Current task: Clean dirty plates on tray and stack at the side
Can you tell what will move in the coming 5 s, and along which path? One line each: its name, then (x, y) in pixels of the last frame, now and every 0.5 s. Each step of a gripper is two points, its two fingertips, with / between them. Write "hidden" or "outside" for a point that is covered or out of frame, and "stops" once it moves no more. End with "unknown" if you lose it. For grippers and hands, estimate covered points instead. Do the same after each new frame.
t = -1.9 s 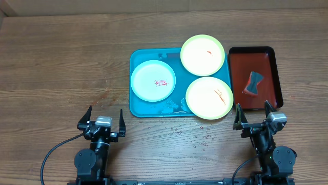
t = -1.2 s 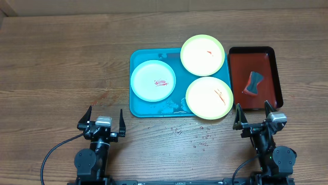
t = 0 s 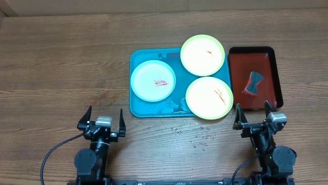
robot's left gripper: (92, 108)/(120, 110) (92, 108)/(120, 110) (92, 109)/(120, 110) (90, 91)/(120, 94) (110, 56)/(138, 61) (129, 73)/(145, 70) (128, 84)/(133, 82) (130, 86)/(135, 85) (132, 87)/(137, 86) (131, 87)/(136, 86) (133, 92)/(139, 91)
robot's right gripper: (238, 104)/(265, 102) (239, 103)/(267, 101) (241, 103)/(270, 100) (247, 79)/(278, 77) (252, 57)/(277, 63) (249, 60)/(269, 68) (250, 62)/(268, 70) (251, 64)/(269, 72) stops

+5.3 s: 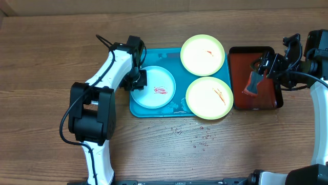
light blue plate: (153, 87) (153, 87) (153, 87) (153, 87) (153, 87) (153, 87) (153, 87) (153, 87) (153, 87) (155, 85) (160, 82)
robot's left gripper: (134, 90)/(140, 90) (138, 70)/(146, 70) (135, 69)/(143, 73) (129, 87)/(140, 87) (126, 89)/(134, 87) (130, 86)/(139, 85) (130, 90)/(139, 89) (131, 82)/(142, 83) (132, 70)/(142, 72) (138, 74)/(143, 76) (141, 75)/(142, 75)

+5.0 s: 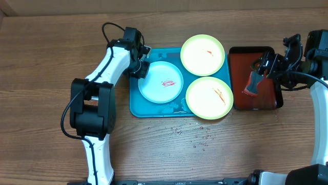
orange sponge with dark scouring pad: (253, 84) (253, 84) (253, 84) (253, 84) (253, 84) (253, 84) (253, 84) (255, 81) (256, 74) (255, 68) (180, 61)
robot's left gripper: (141, 75)/(142, 75) (134, 76)/(144, 77) (137, 84)/(144, 82) (142, 85)/(143, 85) stops
robot's right gripper: (251, 66)/(270, 74) (251, 66)/(270, 74) (251, 66)/(270, 74) (251, 65)/(270, 74) (257, 68)/(271, 78) (252, 80)/(264, 86) (250, 83)/(260, 86) (253, 86)/(253, 86) (262, 70)/(262, 70) (252, 68)/(252, 68) (182, 62)/(182, 62)

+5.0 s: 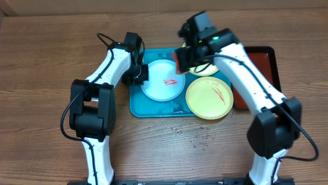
light blue plate: (163, 80) (162, 81) (162, 82) (165, 82) (160, 83) (156, 83) stops
orange sponge with dark scouring pad: (180, 61) (176, 82) (168, 83) (176, 81) (172, 80) (166, 86) (163, 86) (161, 82) (162, 91) stops
robot's left gripper: (142, 84)/(142, 84) (142, 84)/(142, 84) (142, 85)/(142, 85) (145, 86)/(145, 86) (141, 88)/(141, 88) (134, 85)/(134, 85) stops
robot's right gripper: (182, 62)/(182, 62) (175, 83)/(175, 83) (164, 85)/(164, 85) (169, 89)/(169, 89) (177, 80)/(177, 80) (157, 88)/(157, 88) (169, 87)/(169, 87) (159, 81)/(159, 81) (169, 87)/(169, 87) (168, 77)/(168, 77) (154, 96)/(154, 96)

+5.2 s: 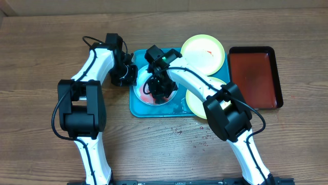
light blue plate: (155, 84) (157, 81) (155, 84) (155, 85) (157, 83) (159, 81) (151, 73) (144, 58) (140, 53) (140, 52) (147, 47)
orange sponge with dark scouring pad: (160, 93) (164, 80) (161, 80) (160, 82) (164, 77) (168, 71) (206, 55) (243, 49) (254, 51) stops
robot's left gripper: (136, 84)/(136, 84) (137, 84)/(137, 84) (135, 85)/(135, 85) (134, 84)/(138, 84) (140, 86)/(141, 86) (141, 84)/(141, 84) (131, 67)/(131, 67) (119, 51)/(119, 51) (121, 55)/(122, 55) (128, 58)/(128, 58) (133, 48)/(133, 48)
robot's right gripper: (161, 98)/(161, 98) (169, 78)/(169, 78) (159, 81)/(159, 81) (157, 93)/(157, 93) (160, 93)/(160, 93) (162, 85)/(162, 85) (208, 44)/(208, 44) (251, 48)/(251, 48) (255, 48)/(256, 49) stops

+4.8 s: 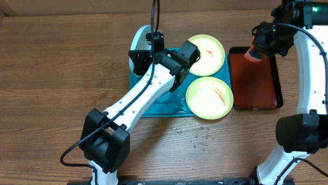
light blue plate: (142, 50) (152, 45) (153, 54) (140, 61) (118, 66) (103, 79) stops
robot's left gripper: (129, 53)/(129, 53) (141, 49)/(141, 49) (141, 56)/(142, 56) (115, 61)/(115, 61) (82, 82)/(82, 82) (84, 90)/(84, 90) (87, 94)/(97, 88) (138, 58)/(153, 57) (172, 66)/(184, 64) (179, 65)/(184, 64) (184, 59)/(184, 59)

